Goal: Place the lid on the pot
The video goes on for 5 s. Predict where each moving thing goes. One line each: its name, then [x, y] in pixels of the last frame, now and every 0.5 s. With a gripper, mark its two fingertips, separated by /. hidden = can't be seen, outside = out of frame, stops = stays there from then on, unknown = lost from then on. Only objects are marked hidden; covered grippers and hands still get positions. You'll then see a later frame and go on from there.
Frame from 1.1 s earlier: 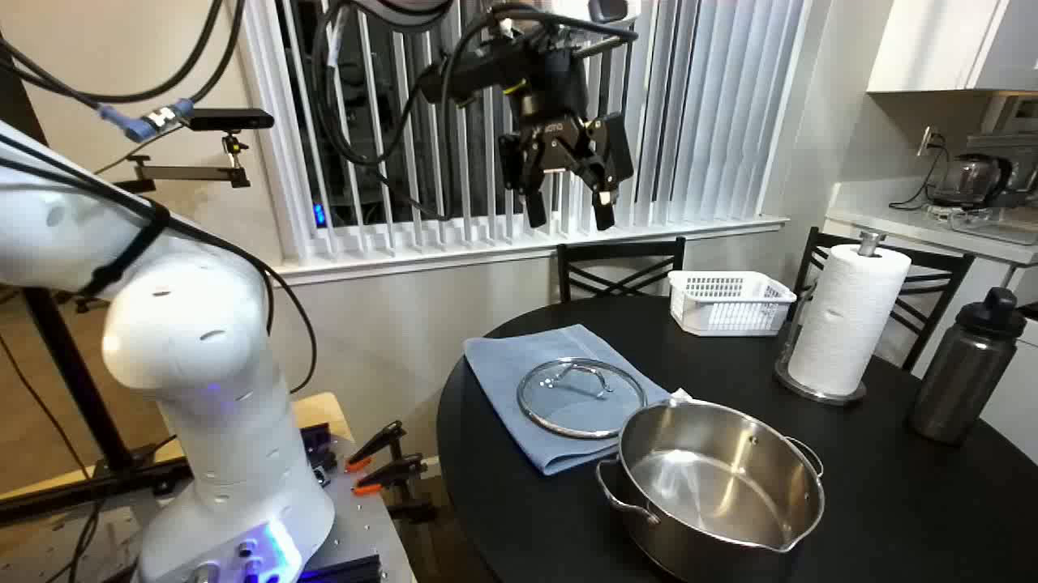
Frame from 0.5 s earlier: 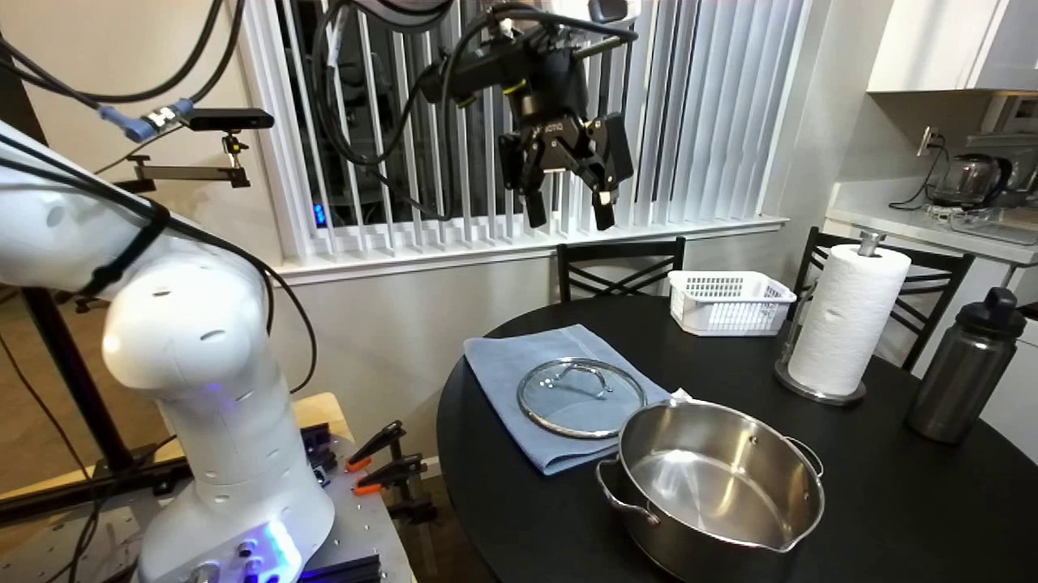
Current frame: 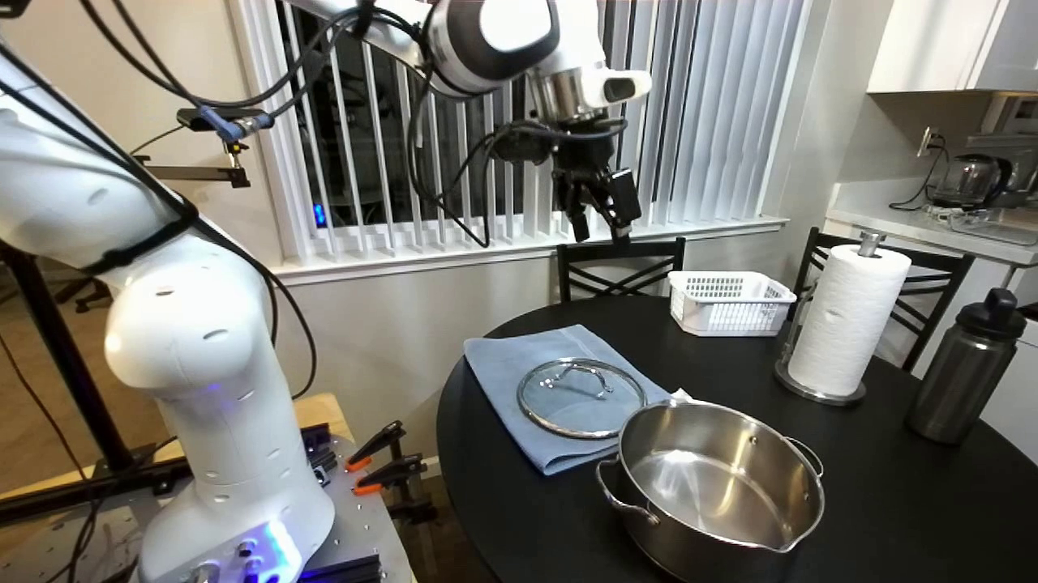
gripper: [622, 253]/[585, 241] [635, 314]/[614, 292] [605, 298]/[593, 277] [606, 298]/[595, 278] [586, 319]/[584, 296] [572, 352]/[584, 325] [573, 382]/[587, 356] [573, 382]/[588, 357] [576, 379]/[585, 365] [581, 375]/[584, 370] [579, 370]/[581, 365]

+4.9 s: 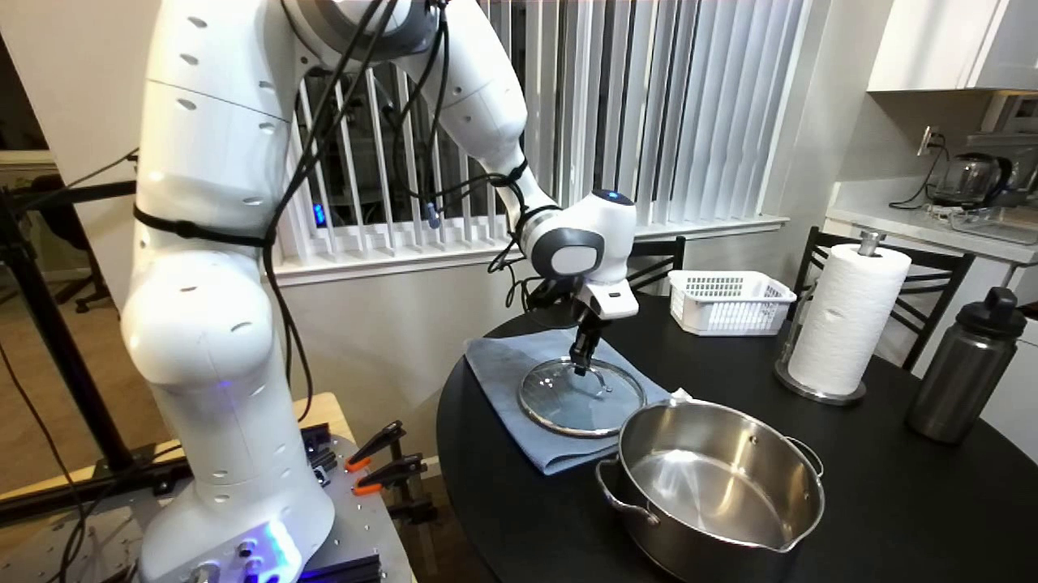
glass lid with metal handle: [581, 395] [576, 370] [576, 342] [622, 358] [672, 385] [714, 423] [731, 446] [729, 451] [711, 449] [694, 447] [690, 452]
stainless steel pot: [715, 489] [715, 489] [715, 489] [715, 489] [715, 489] [715, 489] [715, 489] [714, 487] [702, 481] [689, 478] [685, 481]
gripper: [580, 374]/[583, 369] [572, 350]/[574, 346] [573, 319]/[575, 314] [608, 312]/[613, 306] [671, 354]/[678, 348] [712, 390]/[718, 384] [727, 414]/[733, 408] [722, 422]/[727, 417] [706, 416]/[711, 411] [685, 413]/[691, 408] [684, 419]/[690, 415]

